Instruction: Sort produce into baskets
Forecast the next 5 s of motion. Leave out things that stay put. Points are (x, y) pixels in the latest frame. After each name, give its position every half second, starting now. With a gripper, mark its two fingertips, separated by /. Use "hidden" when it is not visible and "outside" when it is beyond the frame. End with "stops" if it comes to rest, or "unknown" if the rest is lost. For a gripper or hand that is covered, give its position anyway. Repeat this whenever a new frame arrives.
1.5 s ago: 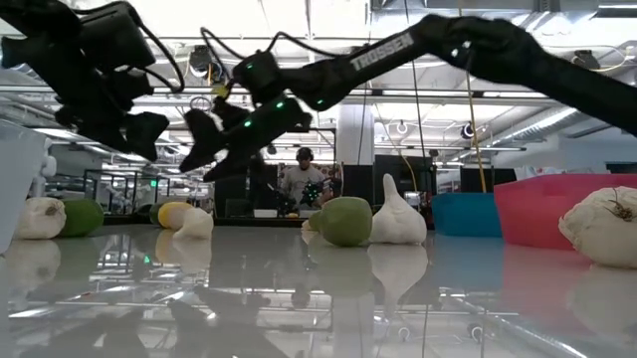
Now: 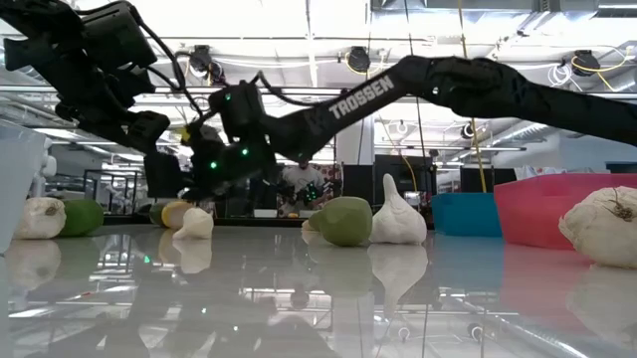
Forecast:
yellow lemon: (179, 215) (184, 215) (188, 215) (193, 215) (197, 215) (211, 215) (241, 216) (253, 217) stops
robot's left gripper: (132, 144)/(157, 153) (133, 146)/(157, 155) (133, 145)/(157, 154) (133, 145)/(156, 155) (133, 145)/(156, 155) (133, 145)/(156, 155) (133, 145)/(156, 155) (134, 147)/(157, 157) (137, 146)/(159, 156) (140, 146)/(162, 155) (149, 143)/(170, 152)
robot's right gripper: (149, 194)/(180, 197) (154, 201)/(182, 201) (185, 163)/(212, 167) (180, 186)/(208, 193) (182, 198)/(212, 202) (192, 206)/(218, 209) (235, 201)/(256, 203) (236, 177)/(253, 177) (255, 194)/(260, 186) (246, 212)/(248, 201) (252, 216)/(256, 206)

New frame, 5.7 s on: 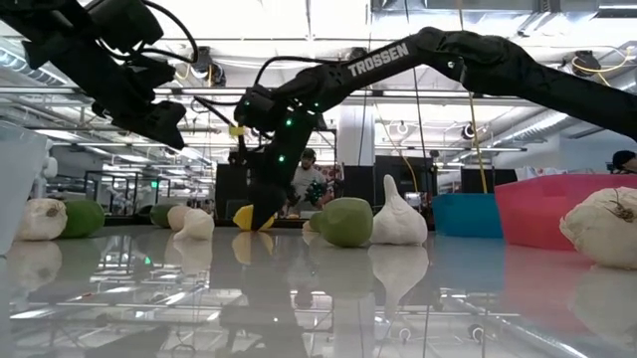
yellow lemon: (254, 218) (289, 189) (330, 154) (418, 110) (561, 137) (600, 175) (594, 180) (597, 181) (588, 183) (575, 185) hidden
robot's left gripper: (164, 138)/(184, 145) (164, 138)/(183, 146) (166, 140)/(185, 147) (172, 147)/(190, 151) (192, 141)/(208, 138) (198, 143)/(213, 137) (207, 144)/(221, 136) (215, 137)/(226, 127) (216, 136)/(227, 126) (216, 135)/(227, 125) (244, 90)/(246, 58)
robot's right gripper: (254, 228)/(259, 216) (253, 211)/(256, 203) (339, 159)/(342, 159) (429, 104)/(432, 107) (573, 140)/(577, 145) (624, 177)/(625, 177) (626, 161)/(622, 170) (604, 136)/(605, 145) (623, 160)/(623, 160) (611, 161)/(611, 161) (504, 106)/(504, 106)

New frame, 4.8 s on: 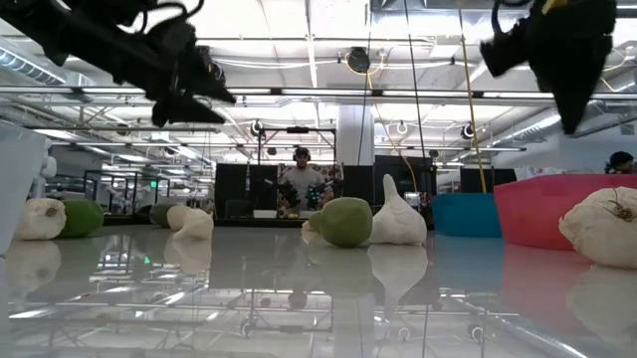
green lime: (344, 221) (344, 221) (344, 221) (344, 221) (337, 222) (326, 212) (301, 174) hidden hidden hidden hidden
robot's left gripper: (226, 119)/(236, 100) (298, 72)/(303, 34) (371, 175)/(393, 156) (347, 202)/(376, 187) (345, 242)/(375, 236) (348, 243)/(372, 240) (297, 171)/(304, 154) outside outside outside (94, 165)/(94, 166)
robot's right gripper: (572, 135)/(572, 135) (442, 48)/(442, 48) (436, 81)/(436, 81) (437, 88)/(437, 88) (432, 91)/(432, 91) (428, 92)/(428, 92) (428, 92)/(428, 92) (428, 92)/(428, 92) (426, 93)/(426, 93) (423, 94)/(423, 94) (417, 93)/(417, 93)

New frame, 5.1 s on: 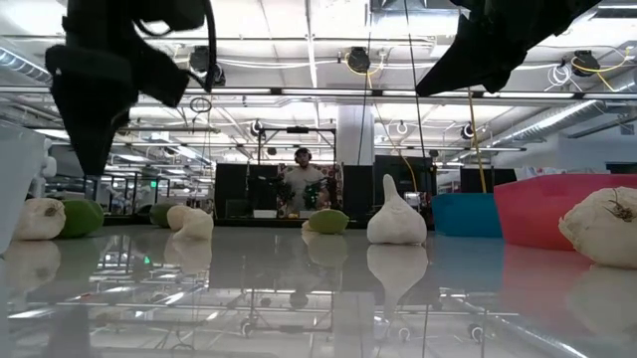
white garlic bulb: (39, 218) (39, 218) (16, 219) (8, 219) stops
robot's left gripper: (97, 177)/(93, 178) (79, 200)/(71, 208) (74, 232)/(65, 243) (76, 238)/(66, 246) (138, 184)/(130, 181) (11, 87)/outside outside outside outside (195, 96)/(176, 80) (328, 163)/(327, 165)
robot's right gripper: (417, 93)/(417, 93) (417, 93)/(417, 93) (417, 93)/(417, 93) (416, 92)/(416, 92) (416, 91)/(416, 91) (415, 92)/(415, 92) (413, 87)/(413, 87) (413, 87)/(413, 87) (412, 86)/(412, 86) (409, 80)/(409, 80) (426, 92)/(426, 92)

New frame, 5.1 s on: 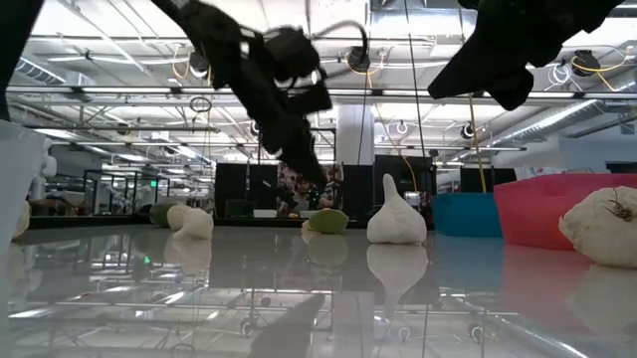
green lime: (328, 221) (328, 221) (328, 221) (328, 221) (312, 193) (207, 114) (84, 58) hidden hidden hidden hidden
robot's left gripper: (326, 180)/(325, 183) (339, 198)/(342, 199) (330, 220)/(332, 221) (331, 224)/(334, 224) (333, 223)/(335, 221) (228, 119)/(219, 92) (18, 89)/outside outside outside (176, 100)/(157, 77) (187, 154)/(191, 161)

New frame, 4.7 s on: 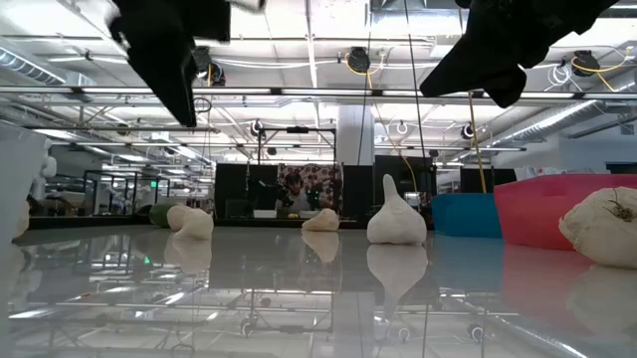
green lime: (166, 215) (166, 215) (166, 215) (166, 215) (166, 215) (167, 215) (185, 153) (203, 92) hidden hidden hidden
robot's left gripper: (194, 127)/(189, 125) (163, 169)/(178, 173) (170, 185)/(187, 184) (167, 208)/(183, 210) (166, 217)/(182, 220) (165, 221)/(177, 223) (178, 191)/(189, 184) (202, 89)/(201, 59) outside outside outside
robot's right gripper: (422, 93)/(422, 93) (422, 94)/(422, 94) (422, 94)/(422, 94) (423, 95)/(423, 95) (423, 95)/(423, 95) (423, 95)/(423, 95) (422, 95)/(422, 95) (422, 94)/(422, 94) (442, 81)/(442, 81) (443, 92)/(443, 92) (413, 111)/(413, 111)

